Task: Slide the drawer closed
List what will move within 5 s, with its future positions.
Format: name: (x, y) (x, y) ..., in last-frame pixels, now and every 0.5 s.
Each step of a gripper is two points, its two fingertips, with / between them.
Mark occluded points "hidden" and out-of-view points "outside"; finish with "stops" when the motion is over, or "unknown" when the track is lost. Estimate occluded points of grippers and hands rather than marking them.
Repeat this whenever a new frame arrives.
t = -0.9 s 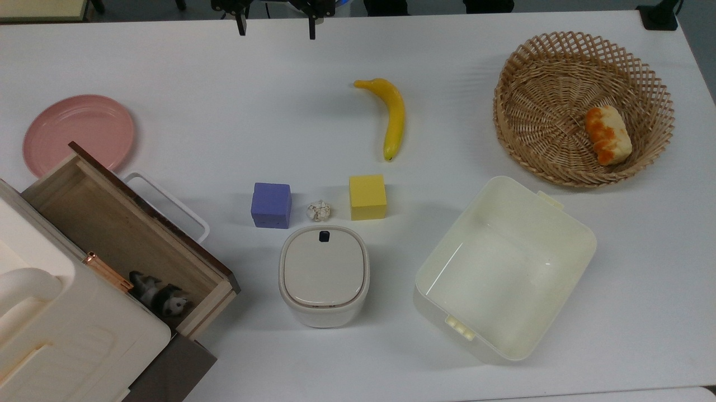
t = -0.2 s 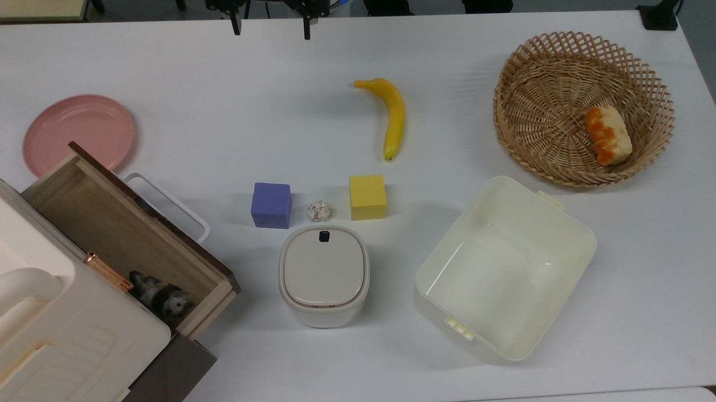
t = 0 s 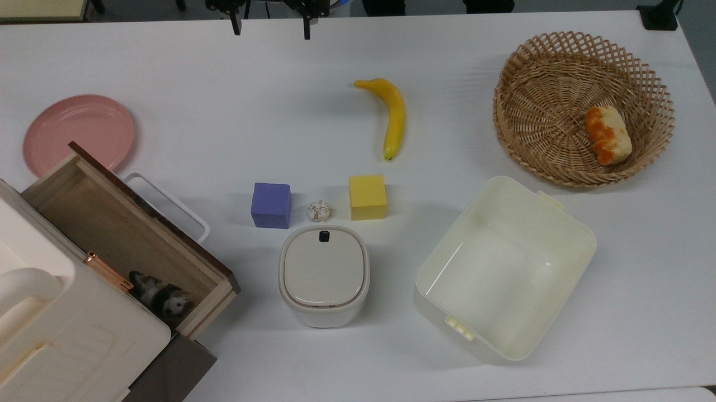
wooden drawer with white handle: (117, 248) (117, 248) (117, 248) (117, 248) (117, 248) (117, 248) (117, 248) (117, 248) (115, 250) (105, 258) (88, 271)
gripper: (241, 31)/(305, 35) (243, 32)/(304, 36) (267, 39)/(282, 40) (276, 44)/(276, 44) (274, 61)/(275, 61) (240, 120)/(240, 120) (207, 176)/(208, 176) (193, 199)/(194, 199) (183, 206)/(184, 206) (173, 215)/(173, 215) (155, 234)/(156, 234)

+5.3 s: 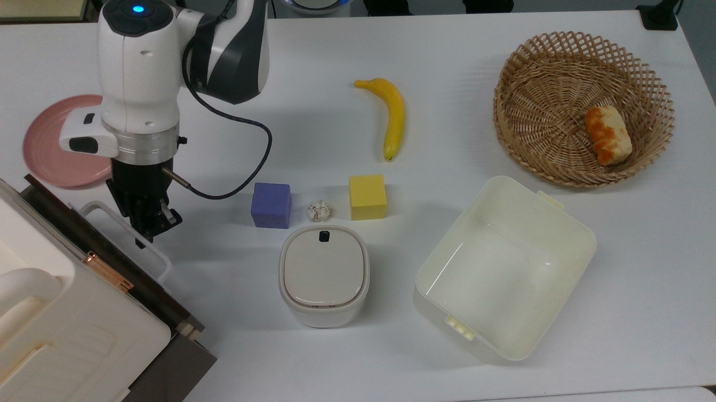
wooden drawer with white handle: (77, 279) (63, 290) stops
gripper: (144, 244)/(144, 244) (130, 261)/(130, 261) (130, 264)/(131, 264) (144, 265)/(145, 266) (191, 225)/(191, 225) (248, 154)/(249, 154) (279, 85)/(283, 86) (285, 52)/(297, 54) (268, 43)/(313, 48) (256, 27)/(319, 34) (246, 24)/(311, 29)

